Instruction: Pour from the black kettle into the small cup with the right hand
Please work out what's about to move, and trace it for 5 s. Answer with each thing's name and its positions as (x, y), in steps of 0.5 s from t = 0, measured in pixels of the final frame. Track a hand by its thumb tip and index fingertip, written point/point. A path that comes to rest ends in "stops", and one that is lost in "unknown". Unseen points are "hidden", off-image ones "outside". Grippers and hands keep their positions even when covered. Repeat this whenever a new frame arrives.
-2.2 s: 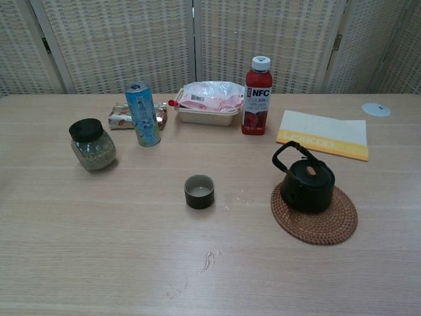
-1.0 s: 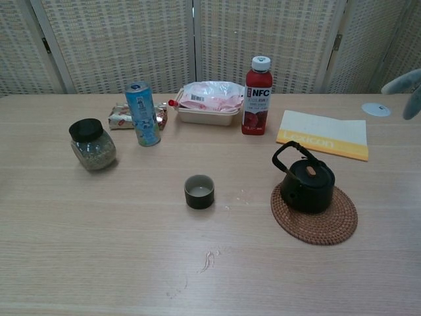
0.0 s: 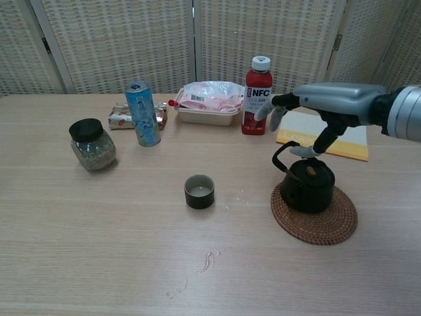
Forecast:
black kettle: (307, 182) (307, 182) (307, 182) (309, 183) (310, 183) (313, 185) stops
five-fingered robot hand: (291, 151)/(256, 118) (272, 163)/(241, 134) (277, 171)/(247, 146) (283, 168)/(254, 143) (296, 168)/(263, 140) (332, 180)/(289, 148) (345, 186)/(314, 169) (355, 192)/(332, 181) (364, 210)/(342, 187) (345, 211)/(341, 188) (344, 212)/(345, 189)

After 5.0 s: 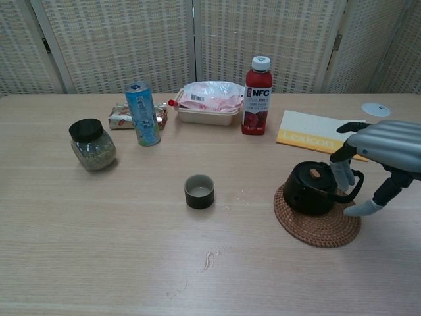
black kettle: (314, 188) (314, 188) (314, 188) (314, 188) (315, 188) (316, 189) (316, 188) (324, 185) (328, 179) (326, 171) (320, 165)
five-fingered robot hand: (344, 212)/(345, 189) (341, 213)/(342, 191) (342, 221)/(342, 196) (347, 232)/(346, 205) (352, 240)/(355, 216) (350, 237)/(366, 212) (332, 217)/(357, 189) (314, 190)/(348, 160) (308, 165)/(349, 143) (306, 144)/(349, 134) (300, 138)/(339, 130)

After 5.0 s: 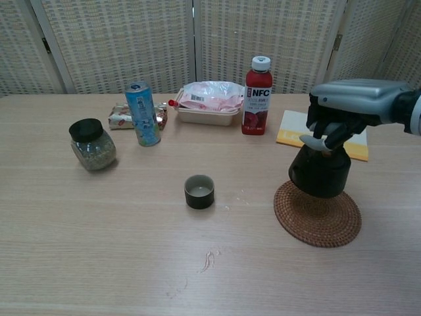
black kettle: (320, 165) (291, 158) (259, 152) (239, 148) (225, 145) (218, 146) (216, 146) (214, 147) (213, 145) stops
five-fingered robot hand: (300, 138)/(339, 130) (268, 136)/(302, 126) (234, 137)/(262, 124) (211, 140)/(236, 126) (194, 143)/(218, 128) (187, 149)/(210, 133) (185, 153)/(207, 136) (185, 155)/(206, 138) stops

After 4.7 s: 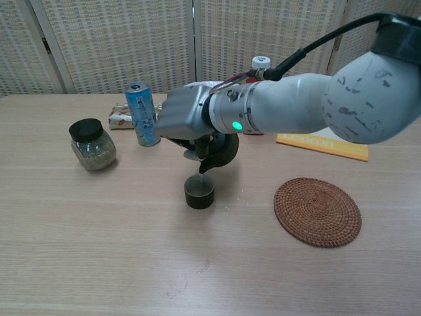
black kettle: (212, 144) (210, 144) (211, 145) (212, 145) (213, 146) (223, 147) (255, 146) (300, 160) (318, 179) (322, 195) (326, 193)
five-fingered robot hand: (184, 154)/(204, 138) (182, 155)/(202, 138) (183, 157)/(202, 140) (184, 158)/(203, 141) (185, 158)/(205, 141) (194, 154)/(216, 137) (227, 134)/(254, 119) (276, 139)/(310, 124) (297, 158)/(332, 144) (301, 174)/(337, 159) (305, 177)/(340, 161)

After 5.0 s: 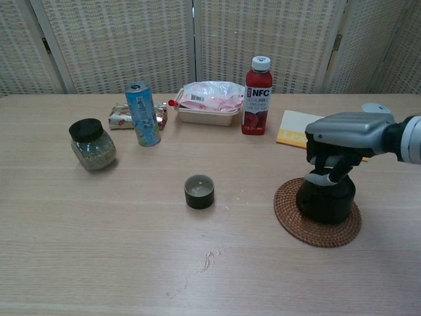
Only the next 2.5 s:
black kettle: (326, 193) (317, 190) stops
five-fingered robot hand: (305, 177)/(340, 161) (306, 196)/(339, 161) (307, 201)/(336, 170) (305, 203)/(326, 182) (304, 196)/(284, 161) (320, 173)/(287, 122)

